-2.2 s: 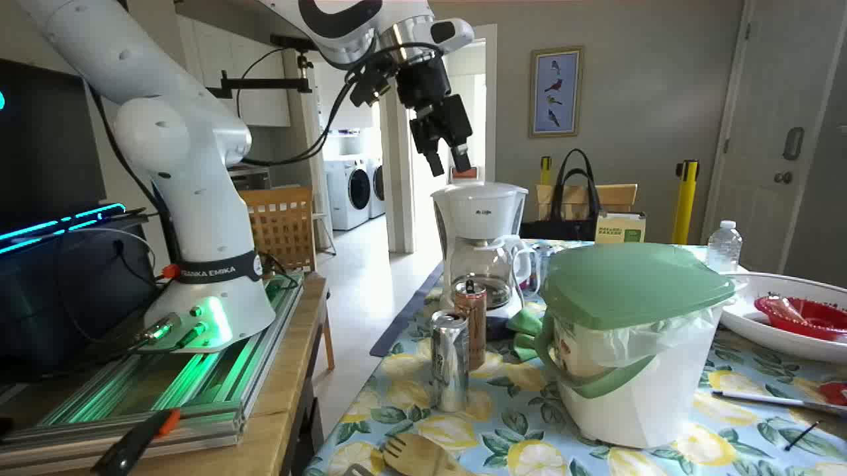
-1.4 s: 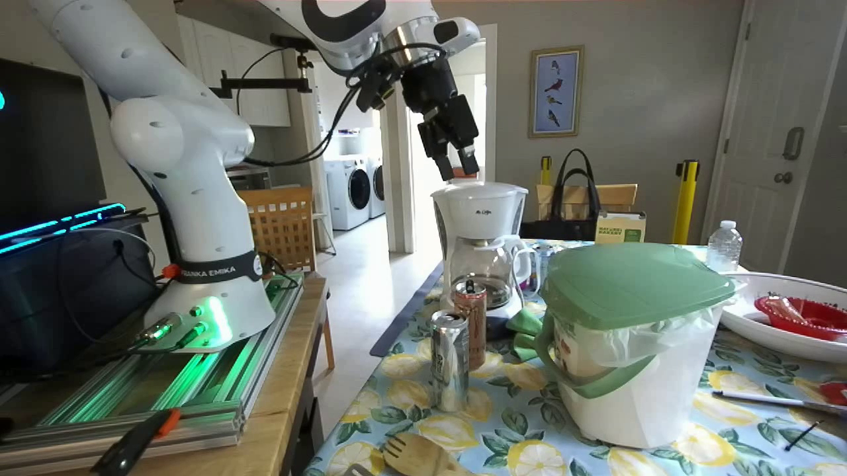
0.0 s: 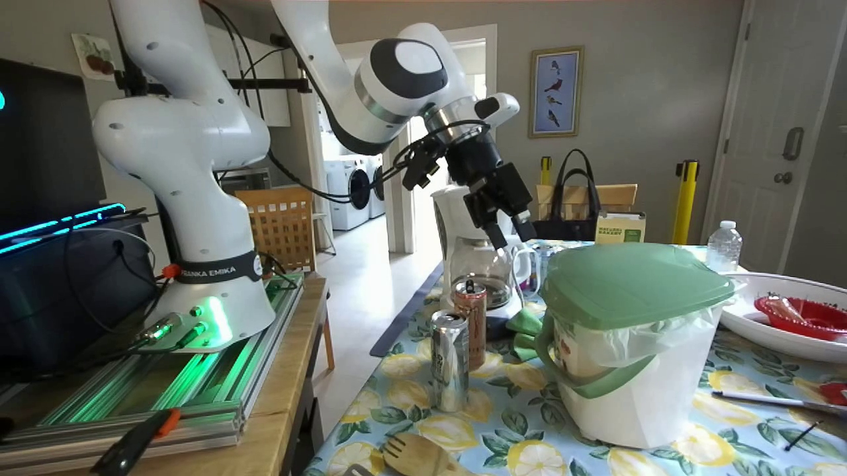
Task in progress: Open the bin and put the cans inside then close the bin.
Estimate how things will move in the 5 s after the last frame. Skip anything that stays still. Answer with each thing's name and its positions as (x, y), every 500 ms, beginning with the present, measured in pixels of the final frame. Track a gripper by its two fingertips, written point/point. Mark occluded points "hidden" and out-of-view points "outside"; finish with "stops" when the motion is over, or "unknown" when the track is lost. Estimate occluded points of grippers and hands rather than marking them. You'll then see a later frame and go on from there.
green bin lid: (635, 282) (635, 282) (635, 282) (636, 282) (639, 282) (642, 279) (648, 272) (653, 265) (656, 254) (662, 240) (673, 225)
gripper: (529, 239)/(503, 247) (544, 254)/(516, 261) (554, 275)/(526, 282) (561, 282)/(536, 290) (566, 278)/(543, 287) (567, 276)/(546, 285) (572, 268)/(552, 276) (581, 248)/(559, 260) (589, 220)/(567, 235) (604, 190)/(579, 210) (628, 166)/(601, 191)

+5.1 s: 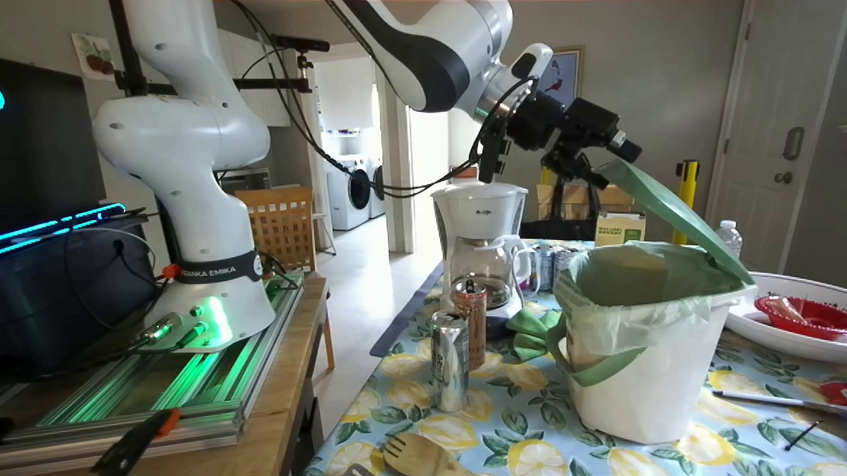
green bin lid: (676, 221) (695, 209) (709, 202) (720, 198) (729, 196) (736, 194) (737, 194) (728, 195) stops
gripper: (635, 159)/(606, 185) (665, 126)/(633, 160) (697, 102)/(660, 143) (723, 91)/(681, 135) (747, 83)/(700, 130) (745, 76)/(699, 123) (736, 64)/(692, 112) (698, 79)/(663, 117) (644, 125)/(618, 146) (568, 188)/(550, 191) (512, 205)/(499, 198)

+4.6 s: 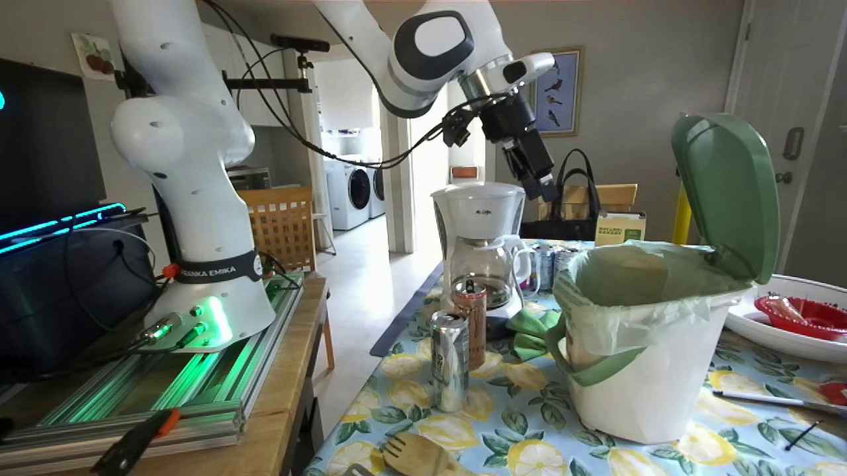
orange can: (470, 327) (470, 327) (470, 327) (470, 327) (470, 327) (470, 327) (470, 327) (470, 327) (471, 327) (483, 318) (509, 292)
gripper: (553, 198)/(537, 197) (508, 202)/(494, 195) (492, 221)/(477, 210) (482, 247)/(461, 233) (485, 264)/(459, 250) (487, 279)/(460, 265) (486, 289)/(458, 275) (487, 294)/(460, 281) (484, 296)/(466, 287) (493, 289)/(473, 280) (521, 251)/(500, 246)

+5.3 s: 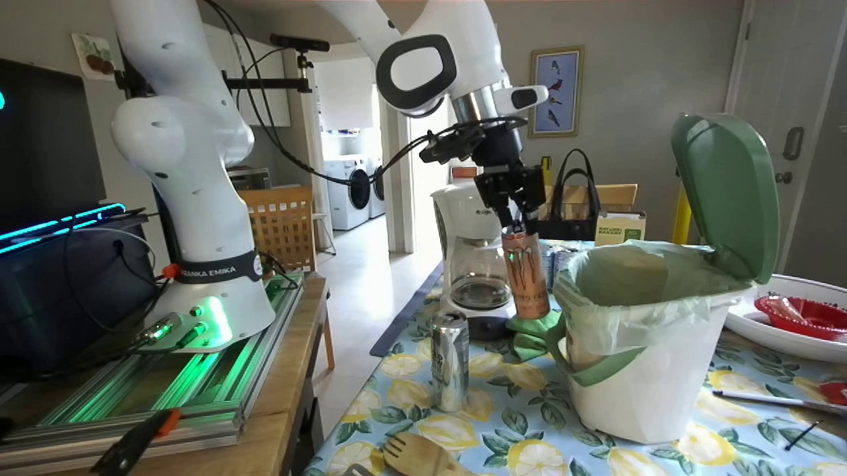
orange can: (525, 274) (525, 249) (538, 233) (568, 231) (599, 229) (614, 257) (624, 295) (633, 311) (642, 312) stops
gripper: (533, 233)/(511, 230) (534, 209)/(512, 208) (545, 169)/(523, 172) (574, 147)/(550, 152) (607, 171)/(581, 174) (619, 190)/(593, 192) (624, 202)/(591, 202) (621, 194)/(583, 195) (567, 194)/(537, 192) (507, 224)/(486, 216) (469, 258)/(451, 245)

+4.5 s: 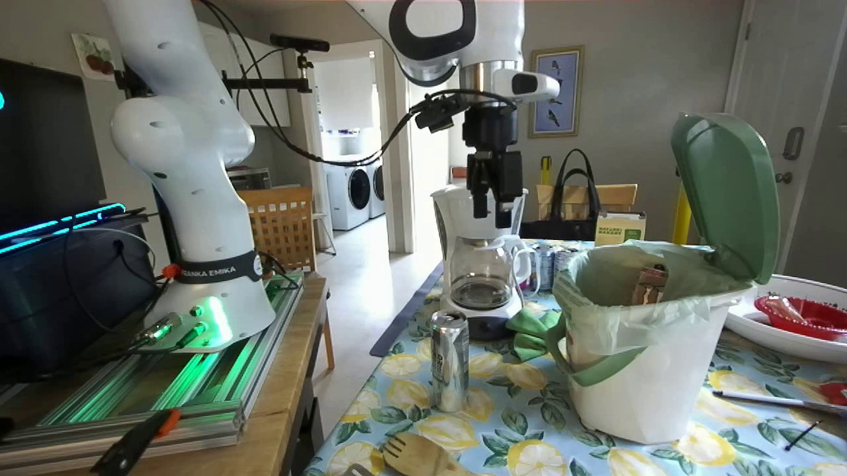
silver can: (450, 361) (450, 361) (450, 361) (450, 361) (450, 361) (451, 361) (458, 357) (486, 330) (523, 277) (557, 235) (588, 232)
gripper: (504, 227)/(483, 218) (467, 260)/(448, 247) (452, 285)/(429, 269) (461, 306)/(433, 290) (469, 320)/(438, 304) (465, 326)/(439, 312) (463, 326)/(443, 315) (494, 292)/(471, 286) (526, 228)/(501, 230) (564, 170)/(535, 181) (590, 161)/(559, 174)

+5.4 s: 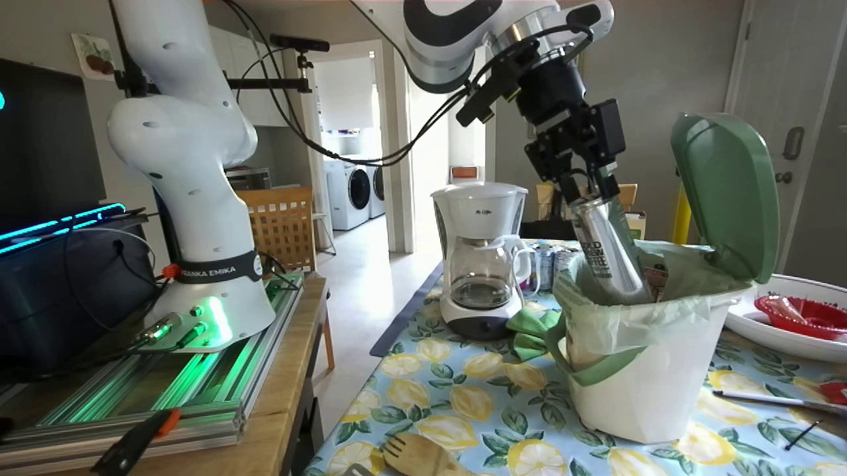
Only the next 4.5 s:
gripper: (610, 195)/(578, 204) (629, 213)/(586, 220) (638, 205)/(588, 213) (656, 161)/(607, 176) (694, 88)/(640, 117) (719, 63)/(665, 92) (747, 83)/(693, 99) (782, 82)/(723, 94) (804, 103)/(742, 109) (780, 126)/(724, 125)

